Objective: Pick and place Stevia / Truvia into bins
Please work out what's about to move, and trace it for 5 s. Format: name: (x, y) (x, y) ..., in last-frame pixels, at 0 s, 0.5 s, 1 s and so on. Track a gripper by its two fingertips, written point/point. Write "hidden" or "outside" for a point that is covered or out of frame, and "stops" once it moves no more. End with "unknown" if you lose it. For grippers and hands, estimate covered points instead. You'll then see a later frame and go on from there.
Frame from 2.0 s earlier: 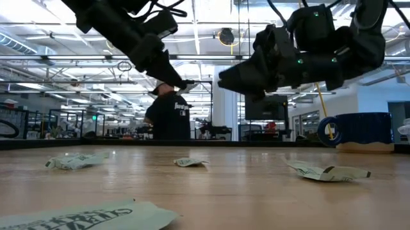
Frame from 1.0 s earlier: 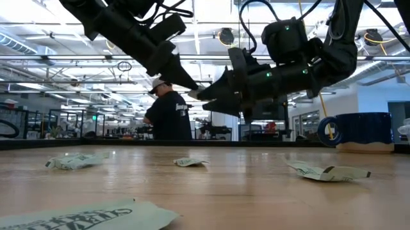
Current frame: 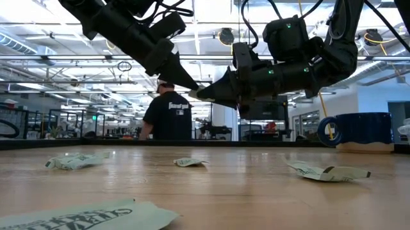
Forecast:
small green stevia packet: (201, 95) (279, 89) (357, 83) hidden hidden hidden hidden hidden hidden hidden hidden
creased green stevia packet: (327, 172) (327, 172) (327, 172) (327, 172) (327, 172) (327, 172) (327, 172) (327, 166) (327, 161) hidden hidden
robot's left gripper: (197, 88)/(198, 88) (193, 88)/(196, 89) (193, 88)/(195, 90) (191, 91)/(194, 93) (191, 91)/(194, 93) (191, 91)/(194, 93) (192, 92)/(195, 93) (191, 94)/(193, 95) stops
robot's right gripper: (204, 93)/(204, 94) (219, 92)/(219, 92) (346, 65)/(346, 66) outside outside (340, 77)/(339, 85) (305, 108)/(296, 117) (304, 158)/(289, 164) (311, 174)/(309, 174) (337, 99)/(337, 99) outside

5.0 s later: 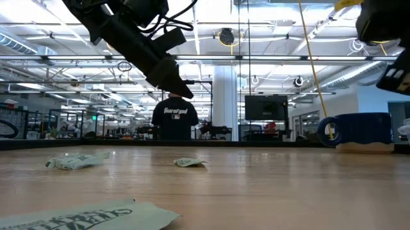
small green stevia packet: (190, 162) (190, 162) (190, 162) (190, 162) (190, 162) (190, 162) (194, 163) (197, 163) (236, 118) hidden hidden
robot's left gripper: (191, 94)/(193, 96) (191, 94)/(193, 96) (189, 100)/(190, 101) (150, 129)/(146, 130) (139, 132)/(135, 133) (137, 132)/(133, 133) (132, 133)/(126, 134) (132, 133)/(126, 134) (132, 133)/(126, 134) (140, 129)/(136, 131) (168, 114)/(167, 115)
robot's right gripper: outside outside (332, 84)/(330, 88) (248, 82)/(245, 86) (202, 118)/(196, 121) (194, 153)/(186, 152) (206, 158)/(193, 156) (208, 171)/(201, 167) (217, 128)/(214, 128) (389, 59)/(387, 63) outside

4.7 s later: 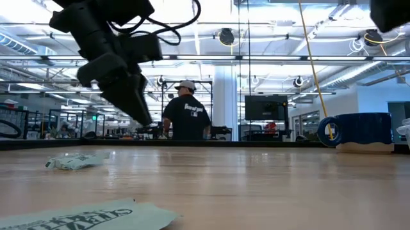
robot's left gripper: (153, 122)/(150, 124) (169, 115)/(168, 115) (169, 116)/(168, 116) (166, 117)/(165, 118) (166, 118)/(165, 119) (174, 113)/(173, 115) (187, 102)/(187, 105) (184, 107)/(183, 109) (126, 122)/(117, 113) (124, 129)/(112, 123) (112, 153)/(99, 149)
robot's right gripper: outside outside outside outside outside outside outside (322, 50)/(321, 62) (283, 58)/(283, 58) (266, 63)/(270, 60) (266, 72)/(271, 70)

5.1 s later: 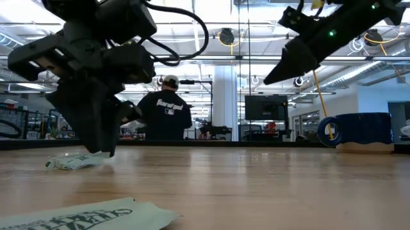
crumpled green stevia packet: (77, 161) (135, 129) (194, 97) (232, 91) (249, 96) (250, 96) (281, 89) (359, 62) hidden hidden hidden
robot's left gripper: (111, 155)/(98, 151) (103, 165)/(93, 163) (193, 103)/(192, 103) (239, 77)/(239, 77) (252, 76)/(252, 76) (248, 80)/(248, 80) (239, 85)/(242, 88) (219, 93)/(222, 99) (217, 96)/(220, 100) (218, 95)/(221, 100) (189, 88)/(190, 92)
robot's right gripper: (268, 77)/(272, 75) (264, 66)/(262, 72) (273, 74)/(271, 82) (260, 88)/(261, 98) (245, 86)/(247, 97) (247, 102)/(247, 103) (248, 94)/(248, 94) (329, 77)/(329, 77) outside outside (387, 64)/(378, 74)

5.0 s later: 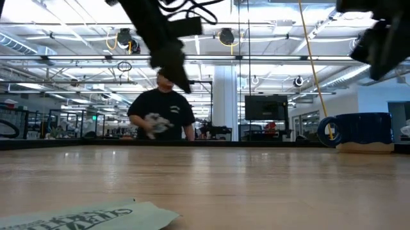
small green stevia packet: hidden hidden hidden hidden hidden hidden (136, 139) (172, 122) (181, 120) (181, 121) (192, 132)
robot's left gripper: (189, 88)/(190, 92) (86, 112)/(82, 110) outside outside outside outside (126, 139)/(125, 140) (179, 113)/(178, 114) (188, 110)/(186, 110) (181, 113)/(180, 114) (195, 105)/(194, 106)
robot's right gripper: (387, 64)/(378, 74) (308, 60)/(302, 65) (287, 72)/(282, 73) (273, 79)/(271, 78) (258, 69)/(257, 70) (257, 68)/(255, 69) (228, 90)/(224, 102) (199, 97)/(198, 109) (191, 109)/(193, 118) (194, 123)/(198, 128) (192, 115)/(195, 120)

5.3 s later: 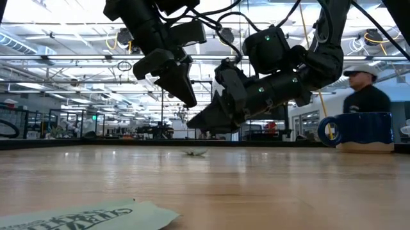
small green stevia packet: (195, 153) (195, 153) (194, 152) (190, 152) (183, 150) (195, 141) (348, 86) hidden hidden hidden hidden
robot's left gripper: (195, 104)/(194, 106) (194, 105)/(193, 106) (192, 106)/(191, 107) (193, 106)/(192, 108) (192, 108)/(191, 109) (187, 110)/(186, 111) (185, 111)/(185, 112) (187, 110)/(187, 111) (193, 107)/(193, 108) (183, 98)/(180, 96) (146, 73)/(138, 68)
robot's right gripper: (195, 121)/(195, 122) (199, 130)/(200, 132) (206, 144)/(207, 142) (203, 149)/(204, 147) (202, 168)/(203, 165) (203, 141)/(203, 141) (347, 81)/(346, 82) outside outside (397, 65)/(383, 75) (318, 57)/(306, 57)

